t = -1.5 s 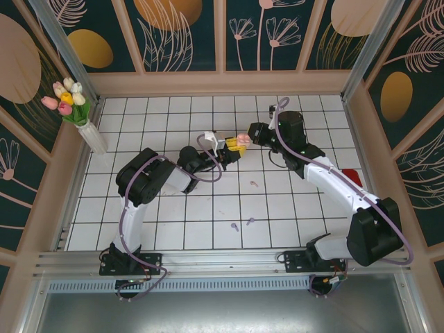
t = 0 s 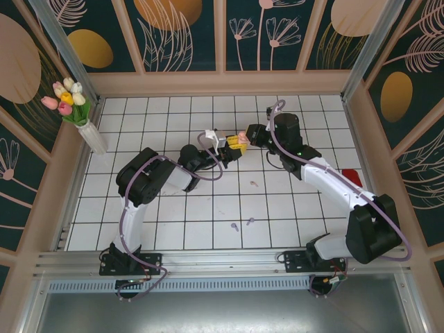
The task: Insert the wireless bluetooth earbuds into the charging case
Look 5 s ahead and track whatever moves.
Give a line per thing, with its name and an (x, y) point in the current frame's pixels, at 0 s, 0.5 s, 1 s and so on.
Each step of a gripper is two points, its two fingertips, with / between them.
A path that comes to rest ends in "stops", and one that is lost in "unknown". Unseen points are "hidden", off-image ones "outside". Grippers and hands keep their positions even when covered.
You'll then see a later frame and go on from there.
robot's right gripper: (248, 129)/(251, 130) (249, 130)/(251, 131) (250, 130)/(252, 130) (253, 134)/(255, 135) (254, 132)/(256, 132) (254, 128)/(256, 129) (253, 128)/(255, 128) (251, 127)/(254, 128) (250, 128)/(252, 129) (246, 131)/(251, 131) (251, 121)/(263, 124)

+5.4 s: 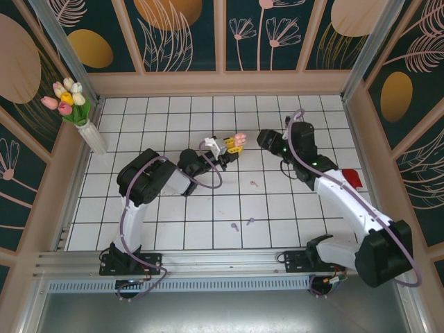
robot's right gripper: (261, 134)/(274, 140) (258, 175)/(267, 178) (246, 180)/(253, 181) (243, 180)/(254, 181) (245, 185)/(254, 184) (249, 184)/(254, 184) (258, 181)/(262, 182) (256, 183)/(262, 183) stops

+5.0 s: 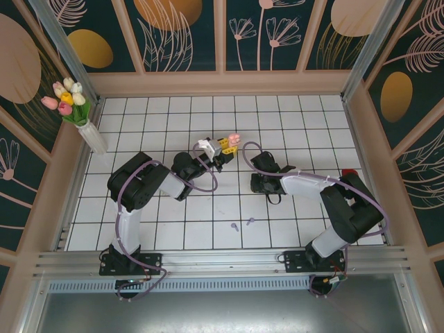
robot's left gripper: (233, 142)/(236, 146) (233, 142)/(236, 146) (233, 142)/(236, 146) (233, 142)/(236, 146) (233, 142)/(236, 146) (234, 141)/(237, 146) (234, 141)/(237, 145) (234, 141)/(237, 145) (234, 141)/(237, 145) (235, 140)/(238, 145) (239, 135)/(242, 139)
robot's right gripper: (256, 185)/(261, 185) (255, 184)/(261, 185) (255, 184)/(261, 185) (256, 184)/(259, 184) (256, 182)/(258, 182) (258, 181)/(260, 181) (255, 182)/(261, 183) (254, 183)/(260, 184) (256, 183)/(259, 184) (261, 164)/(264, 164) (256, 126)/(259, 126)

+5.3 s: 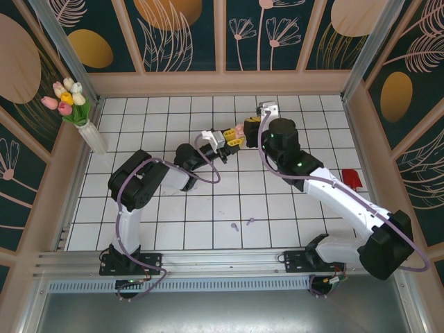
pink charging case: (241, 131) (241, 130) (241, 129) (243, 123) (244, 120) (243, 120) (240, 124) (238, 128) (214, 112) (195, 102) (187, 101)
pink earbud: hidden hidden hidden (250, 116) (250, 114) (248, 115) (245, 121) (241, 128) (217, 111) (198, 101) (191, 100)
robot's left gripper: (241, 133)/(243, 137) (241, 132)/(244, 137) (242, 132)/(244, 136) (244, 125)/(246, 129) (245, 121)/(248, 125) (245, 121)/(248, 125) (245, 121)/(248, 125) (238, 131)/(241, 135) (215, 110)/(219, 113) (190, 103)/(195, 105) (188, 104)/(192, 107)
robot's right gripper: (247, 120)/(250, 120) (251, 114)/(253, 113) (247, 119)/(249, 119) (251, 116)/(253, 115) (253, 112)/(255, 112) (249, 114)/(251, 113) (248, 113)/(250, 113) (262, 126)/(266, 127) (229, 163)/(240, 167) (199, 175)/(212, 176) (196, 181)/(209, 181)

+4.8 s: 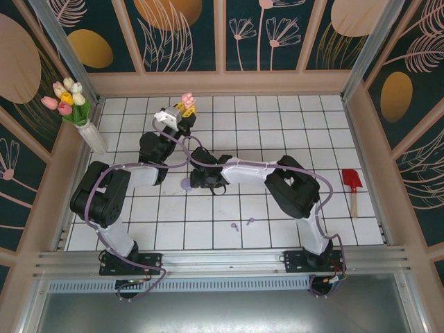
robot's right gripper: (196, 181)/(209, 181) (194, 180)/(205, 179) (195, 181)/(204, 180) (200, 182)/(205, 181) (221, 186)/(226, 185) (220, 187)/(232, 190) (213, 194)/(223, 197) (221, 184)/(231, 186) (219, 186)/(230, 190) (221, 187)/(228, 189) (223, 187)/(227, 187)

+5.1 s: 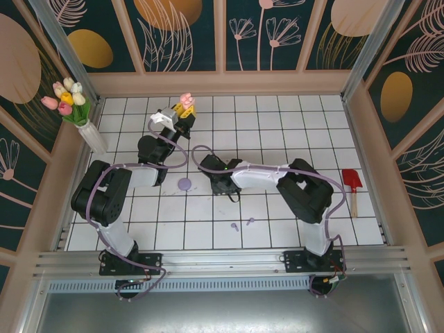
pink charging case: (187, 101) (187, 101) (187, 101) (187, 102) (188, 103) (188, 104) (189, 105) (189, 106) (194, 112) (204, 122) (213, 128)
pink earbud: (190, 100) (190, 101) (190, 101) (191, 102) (191, 102) (192, 103) (192, 104) (193, 105) (197, 112) (207, 122) (216, 128)
robot's left gripper: (187, 103)/(192, 106) (187, 104)/(192, 107) (187, 104)/(192, 107) (188, 105)/(192, 108) (188, 106)/(193, 108) (188, 106)/(193, 109) (188, 106)/(193, 109) (190, 109)/(194, 111) (193, 114)/(197, 117) (201, 123)/(204, 126) (220, 130)/(223, 134)
robot's right gripper: (223, 187)/(228, 187) (234, 180)/(243, 179) (238, 181)/(246, 185) (236, 179)/(244, 184) (234, 180)/(242, 184) (234, 181)/(241, 185) (237, 182)/(241, 185) (239, 181)/(243, 183) (244, 169)/(248, 170) (248, 151)/(251, 152) (248, 121)/(251, 122)

